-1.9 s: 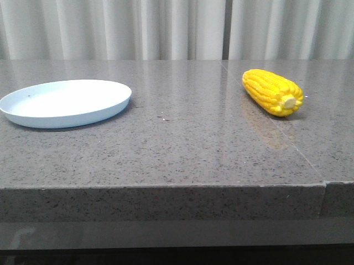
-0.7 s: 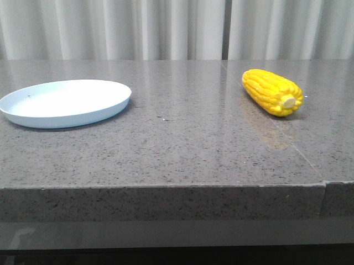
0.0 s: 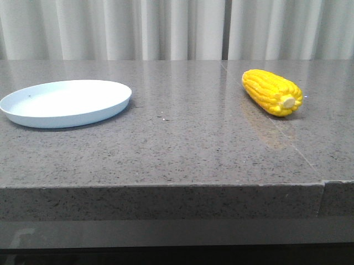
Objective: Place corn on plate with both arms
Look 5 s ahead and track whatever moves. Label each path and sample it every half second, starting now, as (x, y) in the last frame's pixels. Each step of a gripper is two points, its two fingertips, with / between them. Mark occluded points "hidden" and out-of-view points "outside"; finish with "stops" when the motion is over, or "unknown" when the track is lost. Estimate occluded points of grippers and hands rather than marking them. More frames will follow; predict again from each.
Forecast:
light blue plate: (65, 103) (65, 103) (65, 103) (65, 103) (65, 103) (69, 102) (85, 94) (124, 75) (135, 88) (146, 100) (150, 104)
robot's left gripper: outside outside outside outside outside outside/(30, 97) (21, 94)/(24, 94) (90, 70)/(91, 70) (83, 88)/(104, 79) outside outside

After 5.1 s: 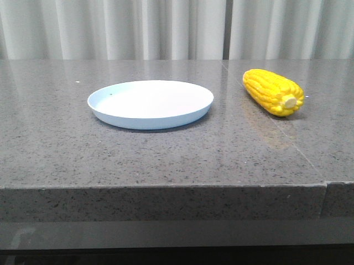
yellow corn cob: (273, 92) (273, 92) (273, 92) (273, 92) (273, 92) (273, 92) (274, 71) (208, 36) (172, 67) (156, 92) (156, 93)
robot's right gripper: outside outside outside outside outside (243, 75)/(280, 83) (247, 73)/(269, 78) (188, 17)/(218, 19) (148, 75)/(175, 80) (140, 82)/(177, 88) (233, 13)/(253, 18)

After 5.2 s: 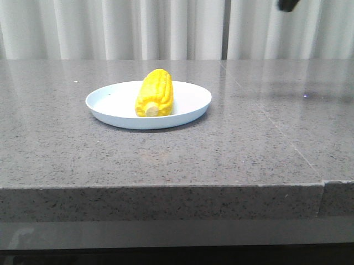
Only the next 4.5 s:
robot's right gripper: (282, 2)/(288, 3) outside outside outside outside outside outside outside outside outside

